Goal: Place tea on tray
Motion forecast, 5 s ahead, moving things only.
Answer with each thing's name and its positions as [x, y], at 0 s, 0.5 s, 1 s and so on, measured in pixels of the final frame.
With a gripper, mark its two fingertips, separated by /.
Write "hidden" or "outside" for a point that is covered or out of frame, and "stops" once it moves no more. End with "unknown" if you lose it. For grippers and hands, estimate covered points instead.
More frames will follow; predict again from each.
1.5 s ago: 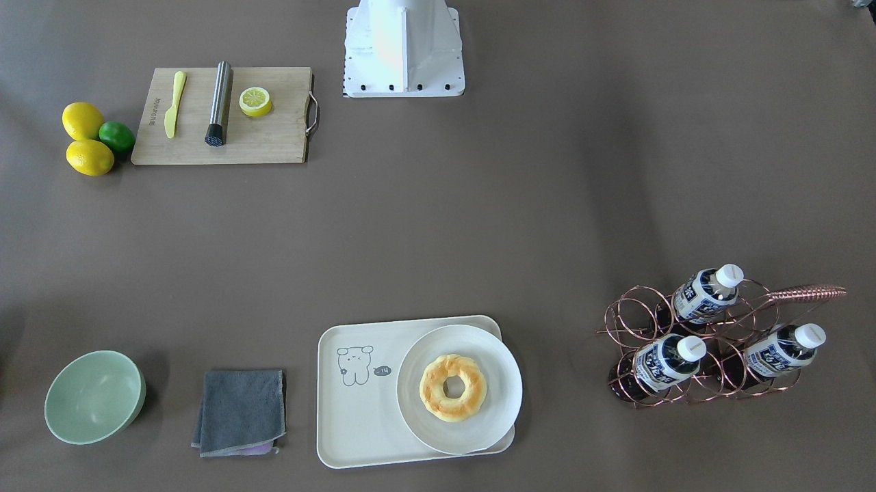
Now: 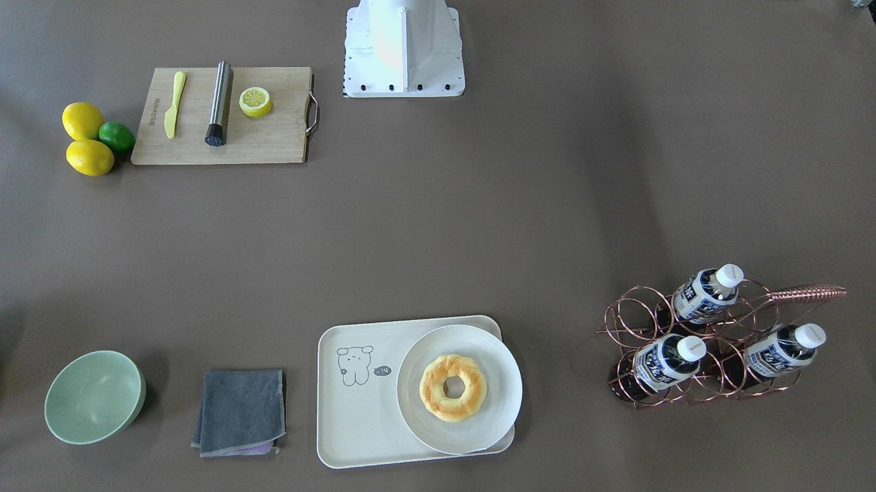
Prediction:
tea bottle with white cap: [697, 299] [697, 299] [697, 299] [697, 299] [697, 299] [697, 299] [697, 299] [697, 299] [699, 298] [722, 279] [746, 260]
robot's left gripper: outside outside outside [875, 192]/[824, 182] [788, 210]/[734, 199] [769, 241]/[711, 231] [762, 272]/[703, 264] [755, 282]/[703, 276] [740, 282]/[713, 279] [742, 275]/[720, 272] [800, 255]/[776, 252]

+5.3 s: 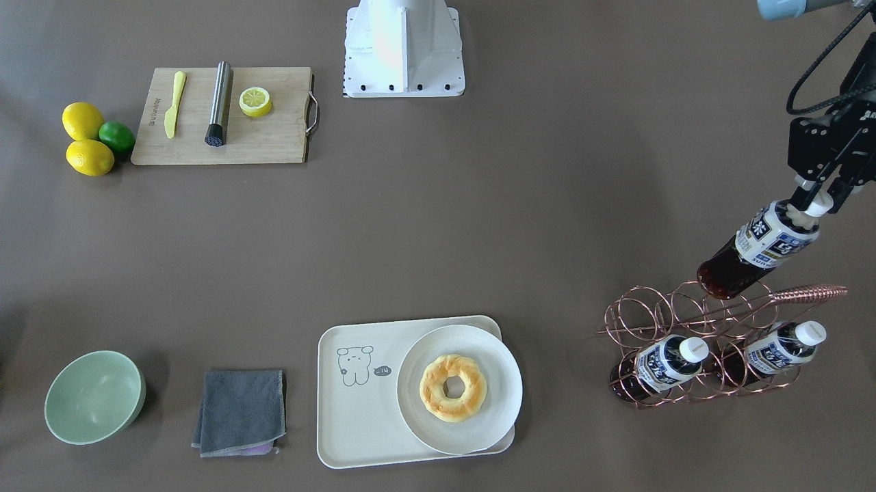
tea bottle with white cap: [760, 249] [698, 183] [606, 166] [501, 172] [423, 176] [415, 177] [407, 177] stops
robot's left gripper: [825, 212]/[799, 210] [783, 125]/[757, 123] [640, 118]/[614, 118] [497, 149]/[472, 152] [430, 141]/[408, 143] [414, 146]/[394, 147] [412, 147]/[392, 148] [413, 148]/[394, 149] [415, 149]/[396, 150] [431, 140]/[380, 142] [474, 144]/[417, 143]
robot's right gripper: outside outside outside outside outside outside outside outside outside outside [39, 147]/outside

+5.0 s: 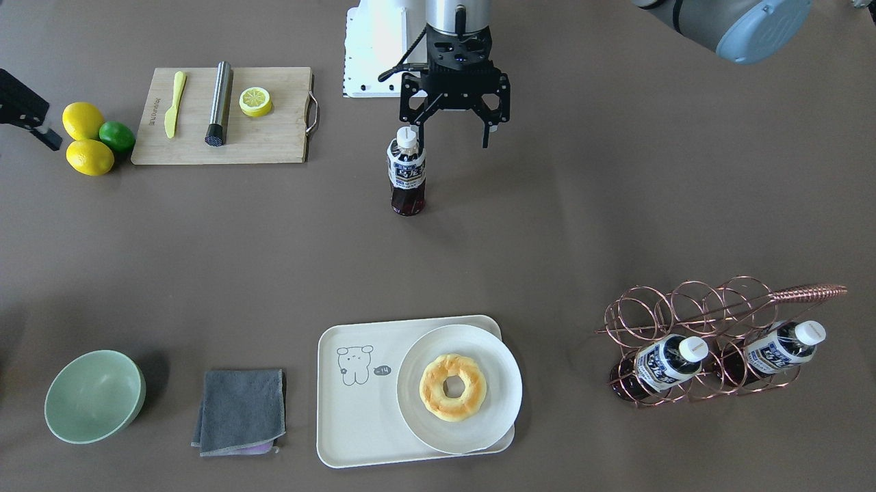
tea bottle with white cap: [407, 174] [407, 174] [407, 174] [407, 174] [407, 174] [407, 174] [407, 174] [405, 175] [401, 180] [388, 207] [365, 257]
robot's left gripper: [481, 145]/[424, 144] [572, 162]/[513, 158] [667, 190]/[607, 181] [765, 185]/[705, 172] [793, 177]/[734, 164] [801, 172]/[741, 158] [804, 168]/[744, 155] [804, 168]/[744, 154] [805, 165]/[745, 152] [833, 159]/[771, 147] outside/[818, 136]
robot's right gripper: [55, 147]/outside [273, 138]/[219, 147] [382, 107]/[327, 111] [418, 112]/[364, 114] [432, 128]/[382, 133] [431, 136]/[384, 142] [426, 140]/[388, 144] [417, 143]/[398, 145] [414, 145]/[394, 148] [391, 157]/[369, 160] [348, 198]/[323, 201]

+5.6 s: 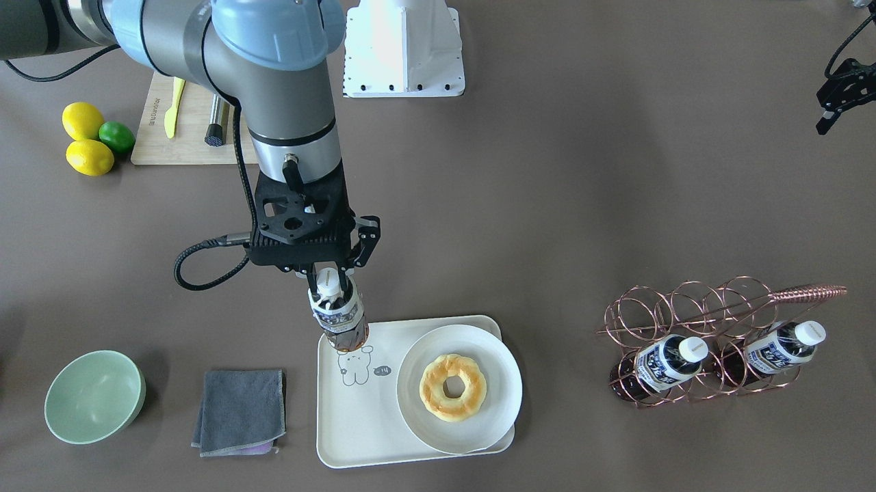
tea bottle with white cap: [339, 313] [354, 363] [355, 376] [355, 386] stops
robot's left gripper: outside/[824, 131] outside/[834, 129] outside/[849, 116] outside/[847, 111] outside/[847, 112] outside/[846, 114] outside/[848, 129] outside/[848, 141] outside/[852, 159] outside/[854, 154] outside/[861, 140]
robot's right gripper: [343, 286]/[317, 288] [359, 341]/[333, 343] [361, 363]/[336, 365] [358, 366]/[333, 368] [368, 363]/[321, 367] [342, 330]/[269, 338] [197, 237]/[122, 249] [44, 203]/outside outside outside outside

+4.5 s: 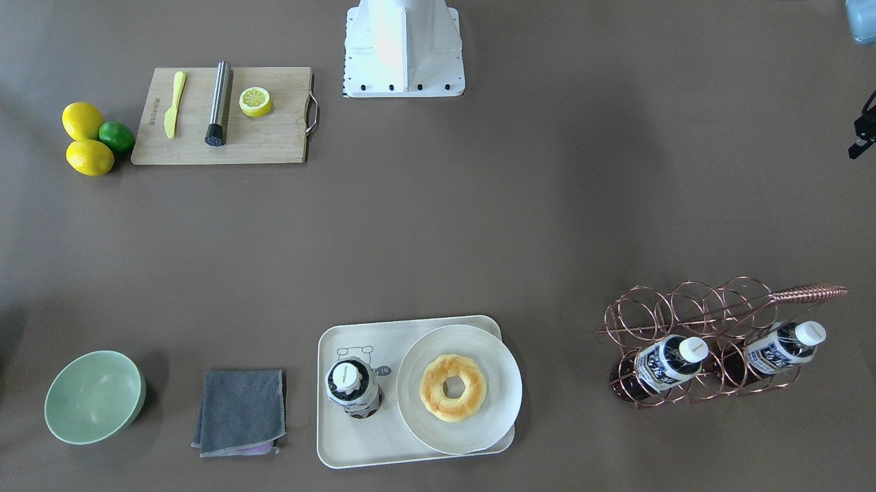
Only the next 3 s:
robot's left gripper: outside/[854, 154] outside/[862, 140] outside outside outside outside outside

